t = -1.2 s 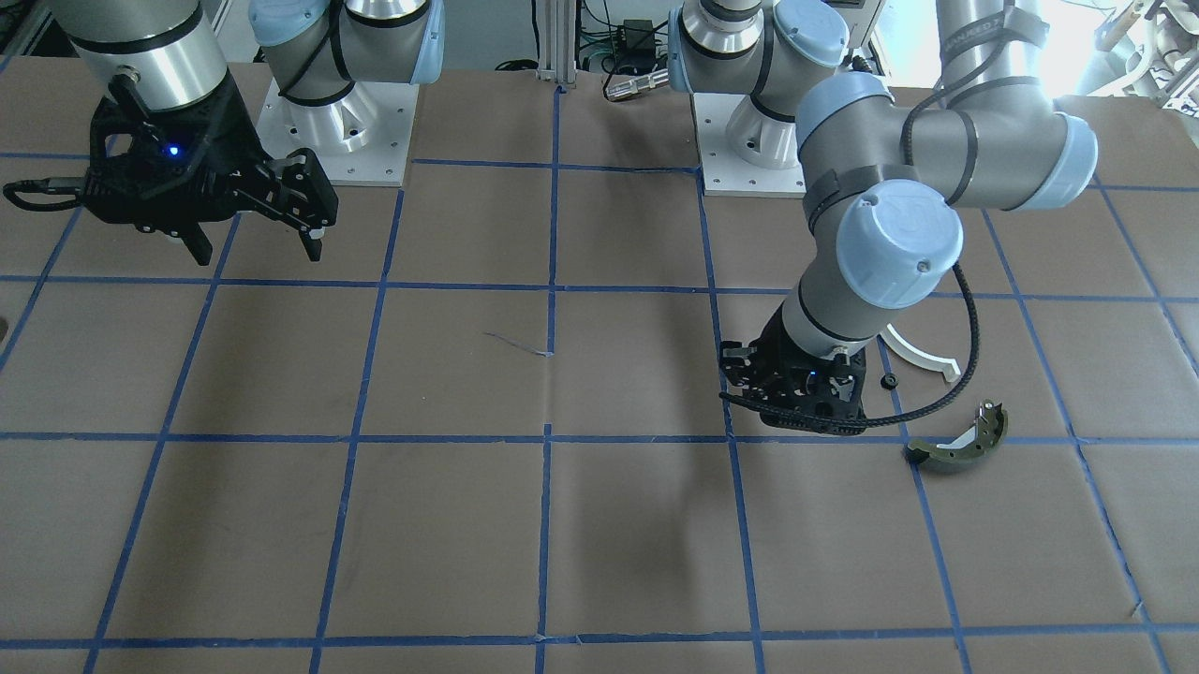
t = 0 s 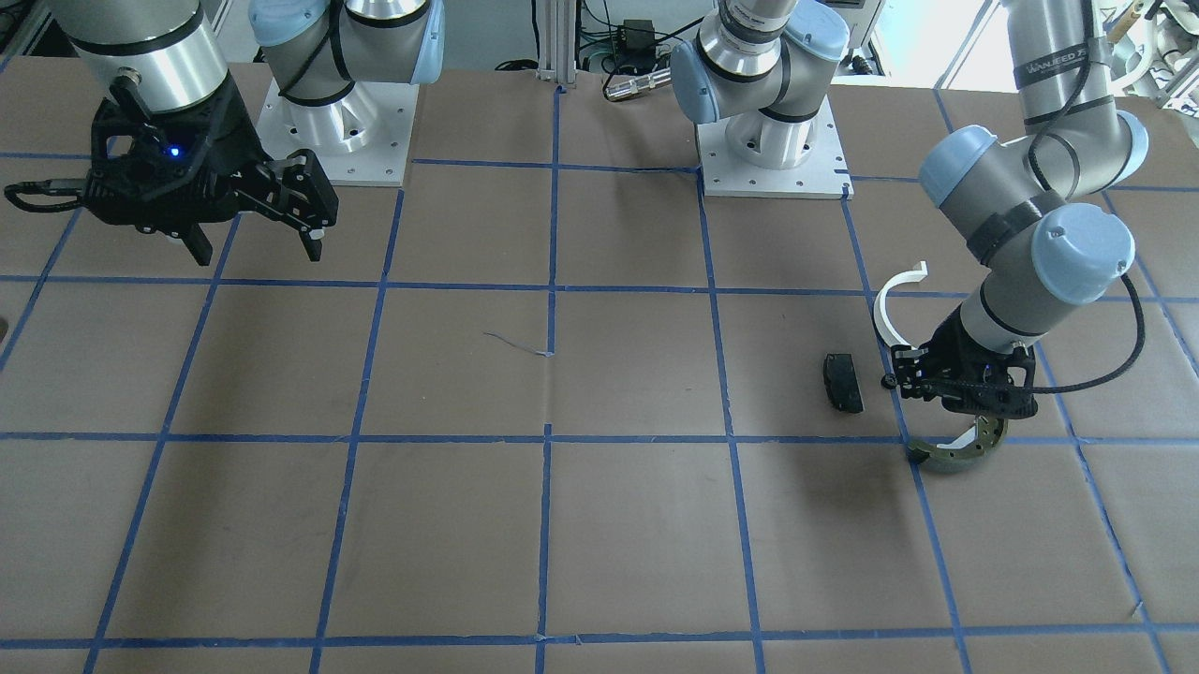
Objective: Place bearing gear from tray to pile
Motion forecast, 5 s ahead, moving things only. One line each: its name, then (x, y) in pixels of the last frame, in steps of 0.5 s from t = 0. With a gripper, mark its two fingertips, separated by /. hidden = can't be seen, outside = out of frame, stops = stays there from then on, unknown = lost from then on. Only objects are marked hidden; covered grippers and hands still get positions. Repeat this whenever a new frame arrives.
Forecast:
robot's left gripper: (921, 395)/(903, 393) (915, 383)/(898, 381) (901, 376)/(885, 374) (904, 380)/(888, 378) (914, 383)/(883, 379) (939, 382)/(876, 375) (942, 383)/(872, 376) (916, 358)/(835, 358) (847, 296)/(756, 291) (830, 250)/(740, 244) (833, 252)/(743, 246)

